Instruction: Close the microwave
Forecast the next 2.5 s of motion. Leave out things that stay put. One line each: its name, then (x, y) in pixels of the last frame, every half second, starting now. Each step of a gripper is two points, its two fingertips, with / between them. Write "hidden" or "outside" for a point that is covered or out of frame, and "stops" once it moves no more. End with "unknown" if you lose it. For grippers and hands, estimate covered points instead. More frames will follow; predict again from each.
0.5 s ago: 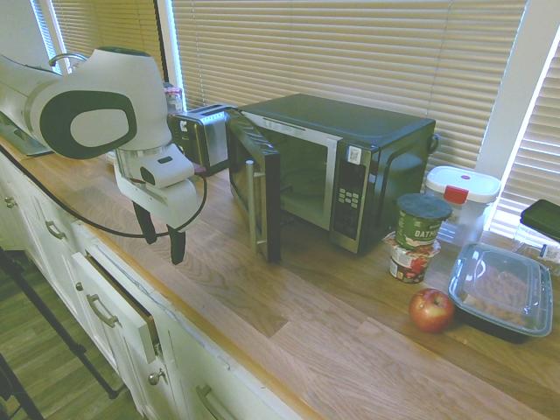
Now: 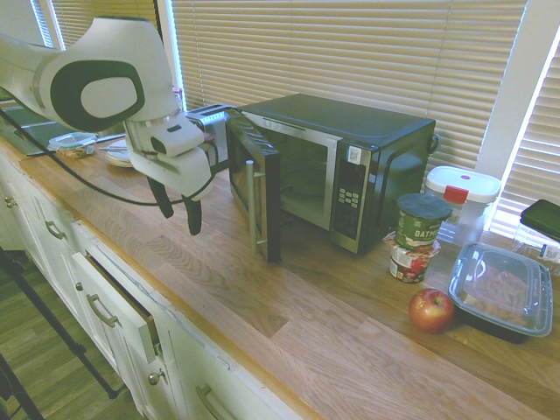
black microwave door: (251, 184) (259, 181) (267, 179) (274, 176) (277, 174) (279, 173)
gripper: (196, 227)/(173, 212) (224, 199)/(200, 187) (259, 178)/(236, 167) (297, 170)/(274, 160) (300, 163)/(277, 153) (288, 171)/(265, 159)

